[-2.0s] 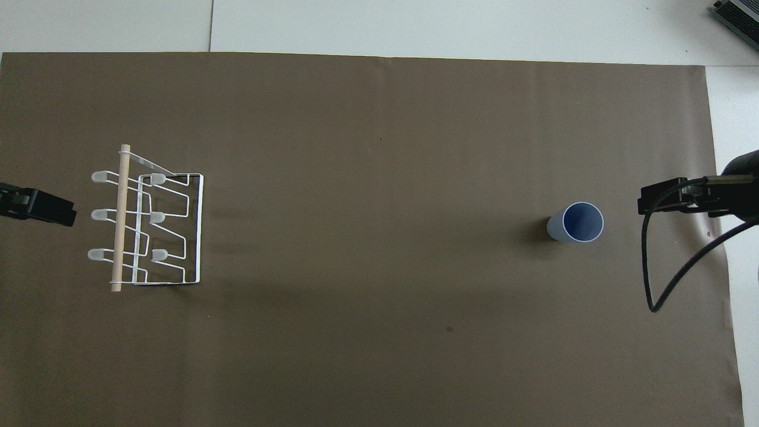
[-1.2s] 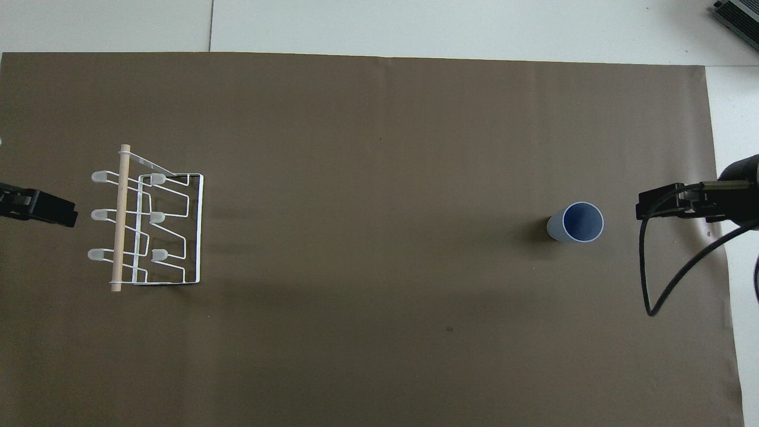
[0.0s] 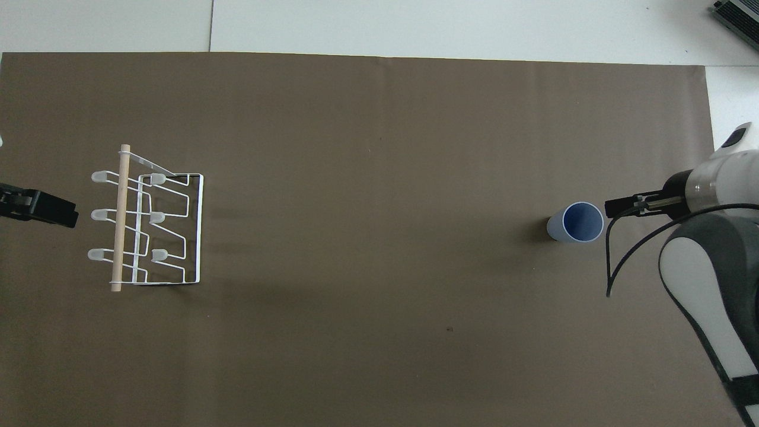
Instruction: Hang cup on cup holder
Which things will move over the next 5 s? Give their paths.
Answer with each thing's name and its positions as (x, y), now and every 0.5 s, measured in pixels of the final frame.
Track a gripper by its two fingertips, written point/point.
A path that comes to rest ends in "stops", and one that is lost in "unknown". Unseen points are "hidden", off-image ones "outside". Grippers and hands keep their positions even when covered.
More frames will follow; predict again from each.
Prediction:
blue plastic cup: (575, 223) (575, 223) (575, 223) (575, 222) (580, 213) (558, 199) (510, 183) (458, 181) (406, 193) (358, 201) (343, 206)
robot's left gripper: (68, 218)/(1, 208) (68, 218)/(1, 208) (68, 218)/(0, 208) (68, 218)/(0, 208) (68, 217)/outside (69, 218)/(0, 207) (73, 209)/(4, 198) (127, 209)/(75, 178) (190, 224)/(156, 172) (247, 248)/(228, 185) (295, 265)/(281, 197)
robot's right gripper: (661, 200)/(610, 207) (626, 199)/(584, 211) (622, 206)/(581, 218) (604, 212)/(591, 216) (602, 210)/(600, 210) (585, 193)/(584, 193) (535, 182)/(534, 182) (483, 185)/(483, 184) (430, 201)/(430, 200) (378, 211)/(378, 210) (371, 217)/(370, 216)

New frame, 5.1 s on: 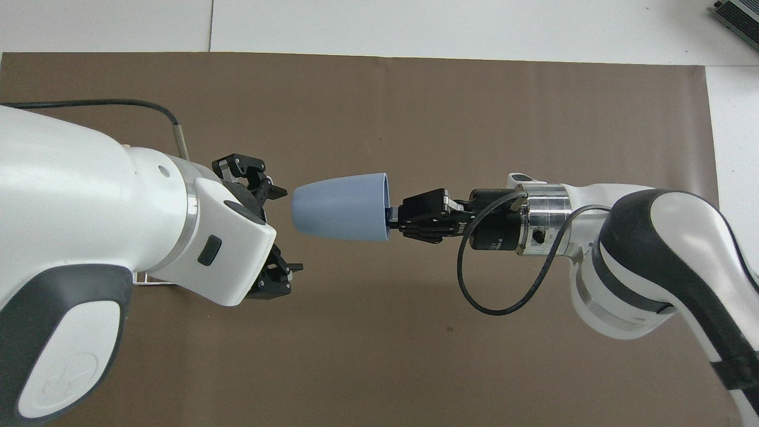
blue plastic cup: (342, 208) (338, 210) (336, 215) (338, 218) (344, 222) (346, 229) (314, 231) (244, 230) (203, 224) hidden hidden
robot's left gripper: (294, 264)/(279, 196) (304, 254)/(288, 185) (330, 256)/(311, 187) (335, 248)/(320, 192) (339, 254)/(323, 198) (343, 260)/(326, 207) (308, 264)/(288, 215) (218, 262)/(197, 215) (165, 253)/(146, 207) (144, 231)/(129, 185) (142, 212)/(134, 168)
robot's right gripper: (370, 217)/(370, 216) (367, 220)/(367, 219) (363, 223)/(363, 222) (364, 226)/(364, 225) (367, 229)/(367, 227) (385, 231)/(381, 209) (434, 218)/(416, 199) (500, 201)/(462, 196) (577, 186)/(527, 190) (654, 182)/(593, 182) (723, 198)/(654, 190)

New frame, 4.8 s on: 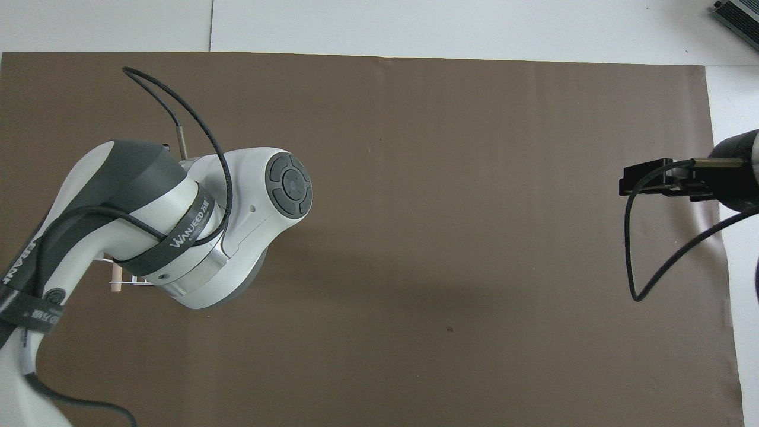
robot's left gripper: (139, 220)/(129, 175) (146, 209)/(140, 165) (138, 204)/(133, 160) (130, 197)/(126, 153) (133, 195)/(130, 152) (136, 197)/(132, 148) (142, 200)/(136, 147) (157, 204)/(131, 153) (140, 213)/(92, 175) (104, 223)/(40, 202) (102, 224)/(33, 217)
robot's right gripper: (691, 190)/(624, 185) (717, 206)/(649, 197) (720, 210)/(652, 208) (730, 212)/(662, 210) (729, 213)/(661, 211) (729, 213)/(661, 211) (729, 213)/(661, 211) (725, 215)/(657, 213) (729, 217)/(661, 214) (728, 221)/(660, 219) (726, 223)/(659, 220)

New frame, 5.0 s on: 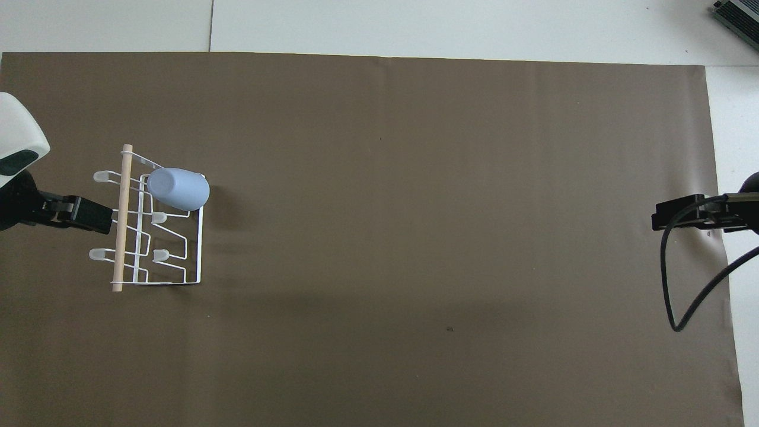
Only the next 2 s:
robot's left gripper: (103, 225)/(34, 217) (84, 222)/(15, 220) (81, 221)/(12, 220) (51, 219)/outside (44, 219)/outside

